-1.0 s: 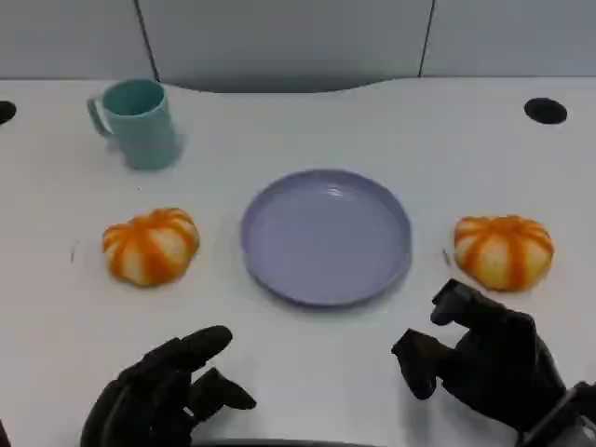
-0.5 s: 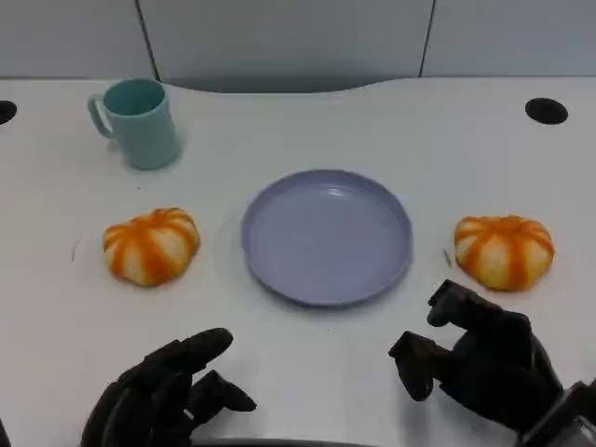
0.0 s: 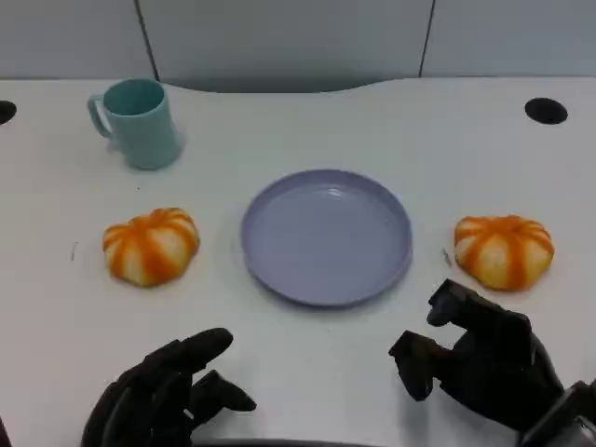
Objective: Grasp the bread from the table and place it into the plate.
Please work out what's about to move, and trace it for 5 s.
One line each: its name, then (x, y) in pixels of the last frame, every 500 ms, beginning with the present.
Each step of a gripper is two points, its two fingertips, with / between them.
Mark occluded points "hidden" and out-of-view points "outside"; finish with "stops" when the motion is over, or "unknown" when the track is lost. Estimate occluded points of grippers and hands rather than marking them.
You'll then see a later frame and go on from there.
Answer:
left gripper: (254, 406)/(231, 336) (234, 381)/(245, 320) (220, 334)/(236, 268) (193, 308)/(204, 201) (196, 306)/(197, 181) (167, 296)/(168, 182) (168, 287)/(160, 185) (171, 274)/(176, 207) (175, 254)/(191, 191) (179, 232)/(206, 166) (178, 219)/(209, 149)
right gripper: (420, 397)/(434, 320) (414, 379)/(434, 304) (414, 374)/(435, 300) (417, 376)/(436, 301) (426, 374)/(445, 301) (432, 379)/(451, 305) (436, 386)/(453, 309) (441, 386)/(458, 311) (441, 384)/(457, 309) (438, 381)/(454, 306) (437, 380)/(452, 304)

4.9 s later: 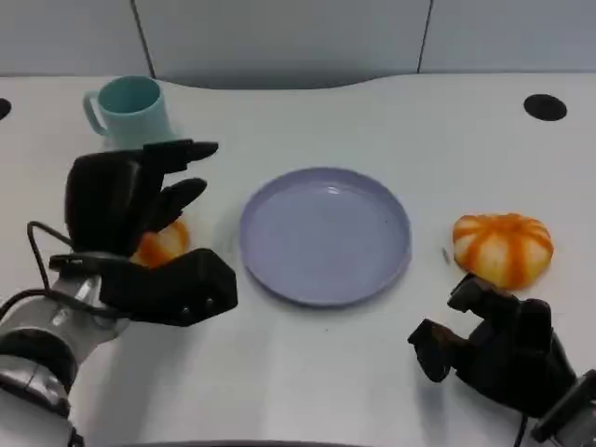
orange striped bread: (143, 238) (144, 238) (144, 237) (143, 232) (142, 227) (188, 206) (247, 180) (306, 155) (334, 230) (335, 238) (334, 236)
left gripper: (183, 214)/(217, 146) (162, 239)/(179, 159) (154, 254)/(160, 172) (166, 254)/(170, 184) (177, 253)/(180, 196) (222, 238)/(228, 184) (275, 218)/(286, 165) (328, 199)/(343, 147) (346, 210)/(347, 118) (340, 205)/(327, 107) (276, 185)/(260, 110)
right gripper: (437, 379)/(452, 304) (438, 383)/(452, 307) (438, 385)/(451, 309) (436, 387)/(451, 311) (434, 388)/(451, 313) (429, 388)/(446, 313) (423, 388)/(441, 312) (417, 387)/(436, 312) (413, 387)/(433, 312) (411, 379)/(431, 305) (402, 368)/(424, 295)

